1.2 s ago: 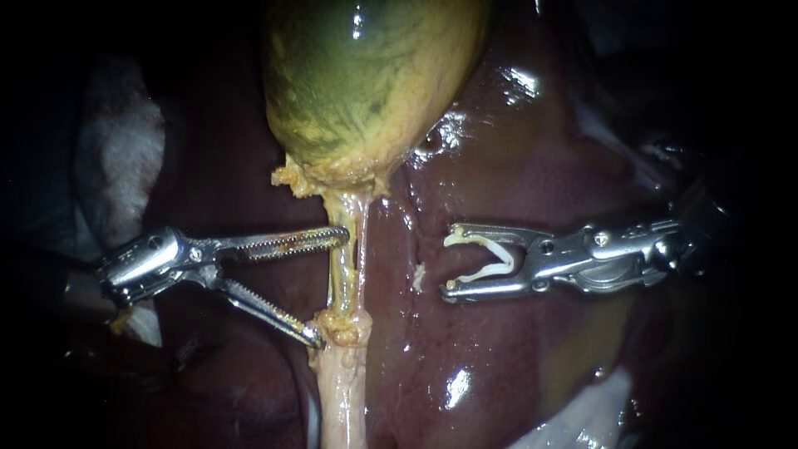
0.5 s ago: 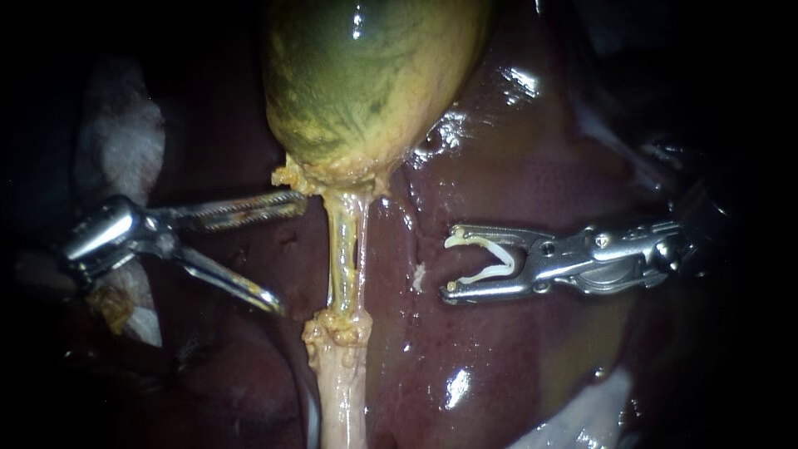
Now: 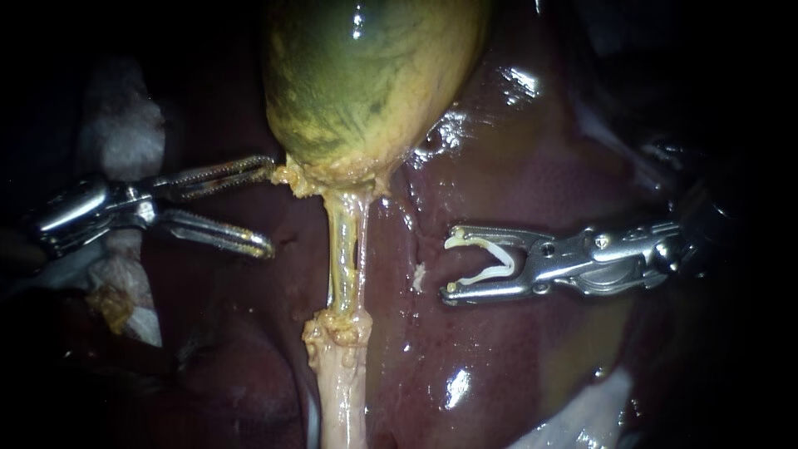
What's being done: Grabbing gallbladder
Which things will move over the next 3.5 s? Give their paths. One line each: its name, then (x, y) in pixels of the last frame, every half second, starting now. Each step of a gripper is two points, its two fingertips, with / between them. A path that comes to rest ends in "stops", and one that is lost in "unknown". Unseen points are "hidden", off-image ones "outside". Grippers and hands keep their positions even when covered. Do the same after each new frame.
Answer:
green gallbladder: (370, 85) (370, 85) (370, 85) (371, 85) (372, 84) (371, 82) (364, 79) (355, 77)
left gripper: (274, 165)/(273, 251) (284, 165)/(293, 218) (292, 166)/(305, 201) (298, 167)/(311, 192) (302, 169)/(310, 184) (306, 181)/(308, 180) (285, 171)/(286, 170) (260, 165)/(261, 163)

